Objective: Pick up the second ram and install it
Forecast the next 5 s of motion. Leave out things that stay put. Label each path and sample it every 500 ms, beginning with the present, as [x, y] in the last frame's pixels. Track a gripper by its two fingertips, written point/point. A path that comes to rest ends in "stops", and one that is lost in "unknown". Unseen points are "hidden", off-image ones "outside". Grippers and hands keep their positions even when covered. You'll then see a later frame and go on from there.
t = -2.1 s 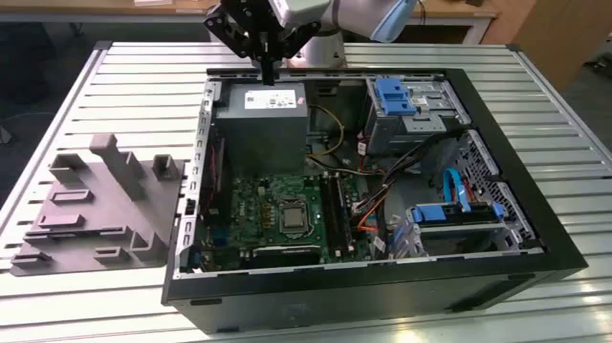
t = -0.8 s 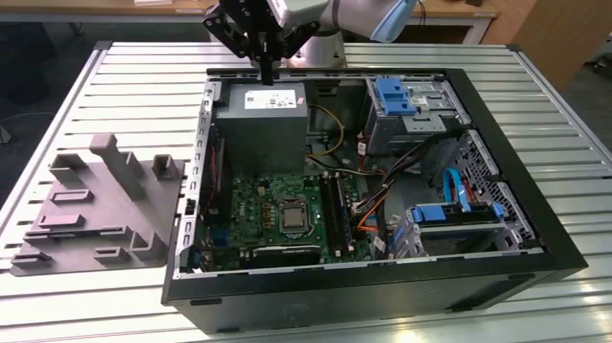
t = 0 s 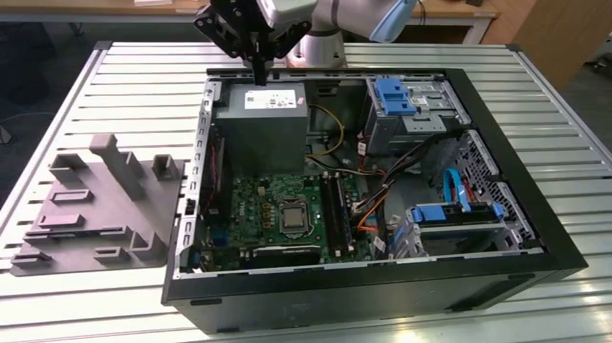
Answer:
gripper: [263, 89]/[263, 89] [258, 90]/[258, 90] [251, 90]/[251, 90] [245, 90]/[244, 90] [237, 90]/[237, 90] [228, 91]/[227, 91] [218, 91]/[217, 91] [207, 91]/[207, 91] [197, 92]/[196, 92] [187, 92]/[186, 92] [177, 92]/[177, 92]

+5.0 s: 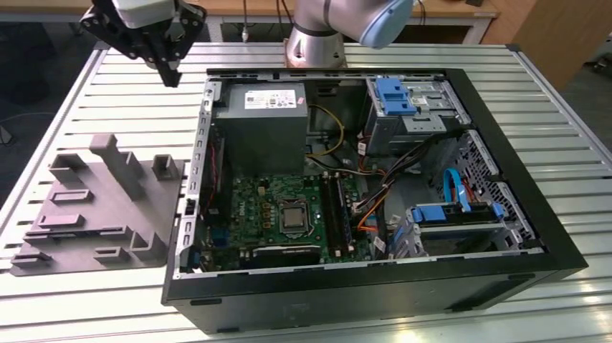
gripper: [177, 92]/[177, 92] [168, 92]/[167, 92] [158, 93]/[158, 93] [149, 93]/[149, 93] [140, 94]/[139, 94] [131, 94]/[130, 94] [124, 95]/[123, 95] [116, 96]/[115, 96] [105, 97]/[104, 97] [93, 98]/[93, 98] [87, 101]/[86, 101]

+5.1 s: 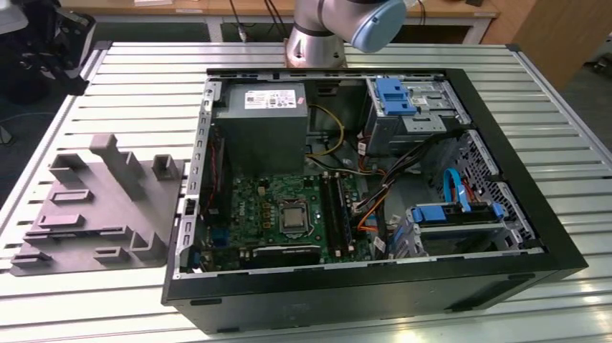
gripper: [86, 101]/[85, 101] [82, 105]/[82, 105] [78, 108]/[78, 108] [74, 112]/[73, 112] [71, 117]/[71, 117] [70, 122]/[69, 122] [69, 127]/[69, 127] [69, 130]/[69, 130] [70, 133]/[70, 133] [71, 136]/[70, 136] [71, 140]/[71, 140]

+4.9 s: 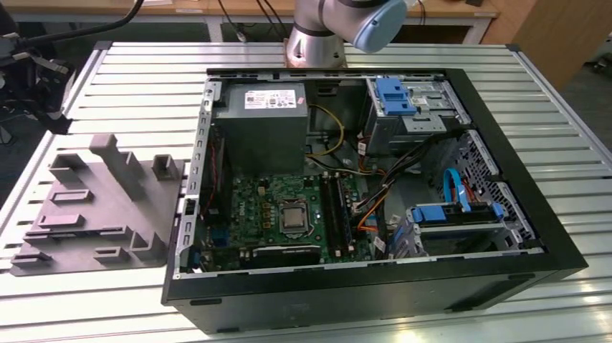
gripper: [71, 139]/[71, 139] [70, 144]/[70, 144] [70, 150]/[69, 150] [69, 156]/[69, 156] [70, 162]/[70, 162] [71, 168]/[70, 168] [71, 175]/[70, 175] [69, 183]/[69, 183] [68, 191]/[67, 191] stops

